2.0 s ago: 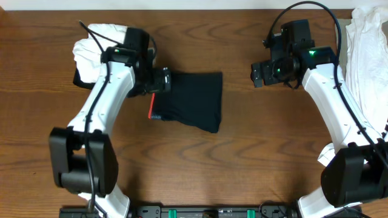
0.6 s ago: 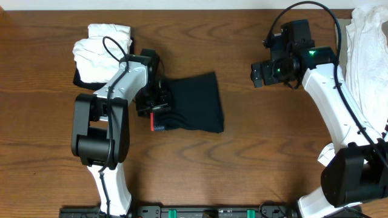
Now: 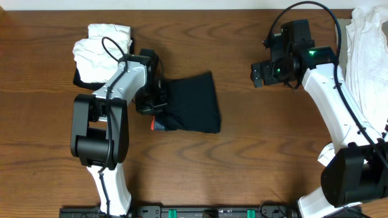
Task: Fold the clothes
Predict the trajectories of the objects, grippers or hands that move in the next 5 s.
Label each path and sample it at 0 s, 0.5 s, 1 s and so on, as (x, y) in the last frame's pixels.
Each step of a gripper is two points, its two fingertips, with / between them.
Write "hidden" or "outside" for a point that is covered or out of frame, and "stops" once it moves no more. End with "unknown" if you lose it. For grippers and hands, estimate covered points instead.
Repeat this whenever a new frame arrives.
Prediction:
black shorts with red waistband: (186, 104) (182, 97) (179, 91) (181, 94) (180, 95) (176, 99) (177, 100) (176, 101) (175, 100) (170, 90) (163, 78)
robot's left gripper: (160, 114)/(161, 114) (158, 88)/(159, 87) (158, 85)/(160, 85) (153, 104)/(159, 103) (144, 114)/(159, 109) (137, 125)/(158, 116) (140, 128)/(160, 118) (153, 123)/(155, 122) (152, 119)/(154, 119) (151, 98)/(152, 97) (153, 79)/(154, 79)

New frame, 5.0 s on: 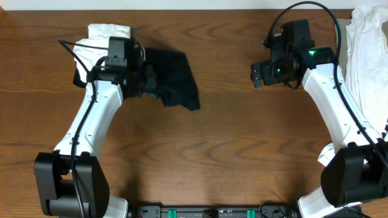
black shorts with red waistband: (163, 78) (169, 87) (175, 97) (177, 101) (177, 102) (176, 102) (175, 103) (175, 100) (174, 95) (159, 66) (139, 30)
robot's left gripper: (153, 79)/(154, 79) (153, 90)/(155, 89) (155, 122)/(157, 120) (147, 124)/(164, 115) (138, 123)/(160, 112) (137, 122)/(159, 111) (142, 121)/(156, 114) (149, 117)/(152, 116) (150, 99)/(153, 99) (151, 75)/(153, 75) (132, 31)/(134, 30)

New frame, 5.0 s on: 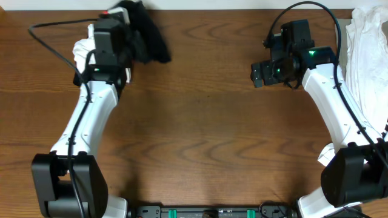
black shorts with red waistband: (139, 30) (110, 22) (105, 40) (107, 47) (107, 52) (107, 53) (107, 53) (107, 54) (107, 55) stops
robot's left gripper: (132, 31)/(134, 30) (97, 24)/(99, 22) (89, 54)/(90, 53) (93, 67)/(95, 65) (96, 80)/(104, 64) (81, 67)/(90, 50) (105, 61)/(105, 60) (115, 75)/(115, 75) (116, 60)/(116, 60) (78, 60)/(78, 59) (78, 76)/(78, 75)

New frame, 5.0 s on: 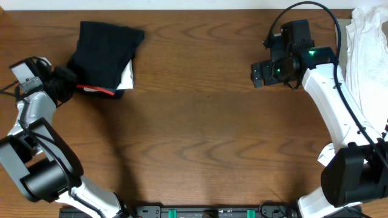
robot's left gripper: (78, 76)/(78, 75) (72, 62)/(72, 61) (102, 42)/(112, 33) (97, 46)/(116, 30) stops
robot's right gripper: (252, 77)/(280, 72) (252, 77)/(280, 72) (252, 77)/(280, 72) (252, 77)/(280, 72) (252, 77)/(280, 72) (252, 77)/(280, 72) (259, 66)/(293, 58) (290, 78)/(336, 65) (325, 146)/(380, 129) (321, 166)/(374, 152) (308, 151)/(354, 140)

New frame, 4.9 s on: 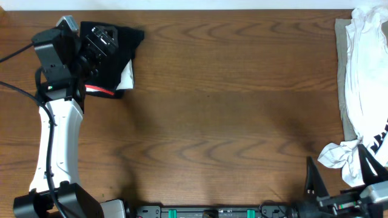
robot's left gripper: (97, 46)/(115, 30) (97, 46)/(115, 30) (97, 46)/(115, 30) (97, 46)/(115, 30) (97, 46)/(115, 30) (97, 46)/(115, 30) (97, 46)/(115, 30) (98, 50)/(117, 33) (91, 60)/(113, 45) (114, 113)/(135, 103) (114, 124)/(137, 116)
robot's right gripper: (310, 153)/(358, 142) (298, 127)/(341, 118) (289, 115)/(324, 111) (286, 116)/(319, 115) (281, 121)/(313, 121) stops

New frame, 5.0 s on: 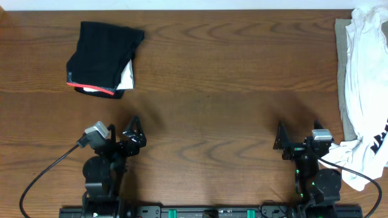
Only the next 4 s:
robot's left gripper: (114, 124)/(137, 116) (104, 127)/(128, 117) (106, 124)/(137, 120) (110, 122)/(142, 123) stops

